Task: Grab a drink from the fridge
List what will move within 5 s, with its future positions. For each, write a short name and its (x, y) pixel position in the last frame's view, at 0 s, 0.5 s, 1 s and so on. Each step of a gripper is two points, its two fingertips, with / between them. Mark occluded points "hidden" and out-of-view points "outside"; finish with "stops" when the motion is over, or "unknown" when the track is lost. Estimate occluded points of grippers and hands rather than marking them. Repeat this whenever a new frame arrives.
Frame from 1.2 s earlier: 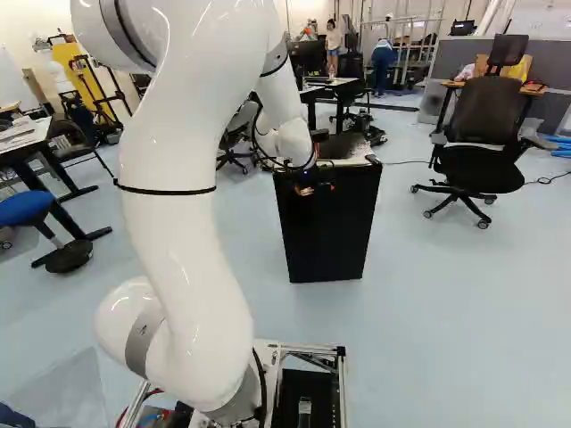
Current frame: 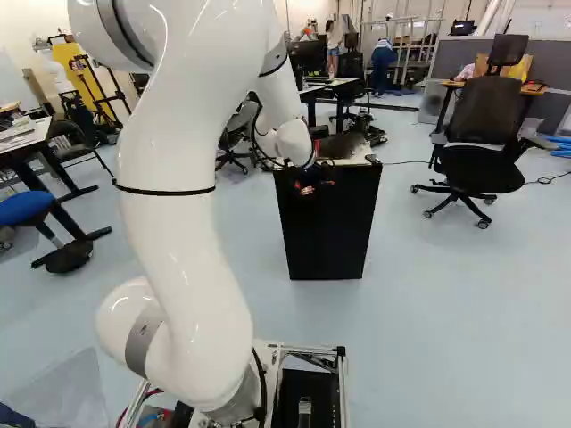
black robot gripper: (299, 182)/(333, 184) (297, 187)/(332, 189) (295, 179)/(331, 183) (292, 161)/(327, 165) (292, 144)/(324, 148) (296, 140)/(327, 144) (300, 144)/(330, 147) (302, 146)/(332, 149) (306, 146)/(326, 149) stops

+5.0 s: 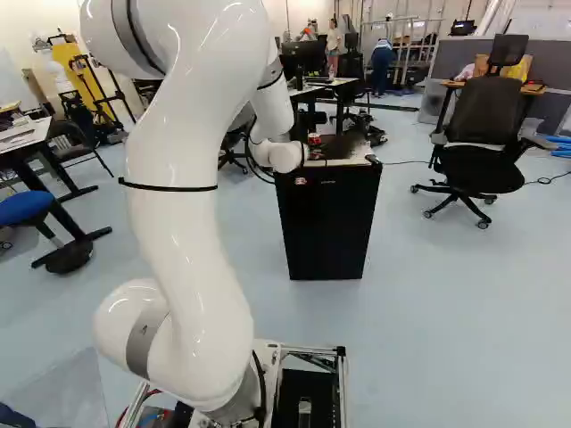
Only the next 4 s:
red soda can: (314, 145) (313, 140) (312, 137) (307, 139) (298, 143) (285, 154) (273, 167) (266, 178) (262, 186)
black robot gripper: (308, 144)/(322, 147) (307, 139)/(321, 141) (306, 136)/(321, 139) (301, 137)/(316, 141) (291, 141)/(307, 144) (278, 152)/(295, 155) (265, 165)/(284, 169) (258, 175)/(277, 180) (254, 184)/(273, 188)

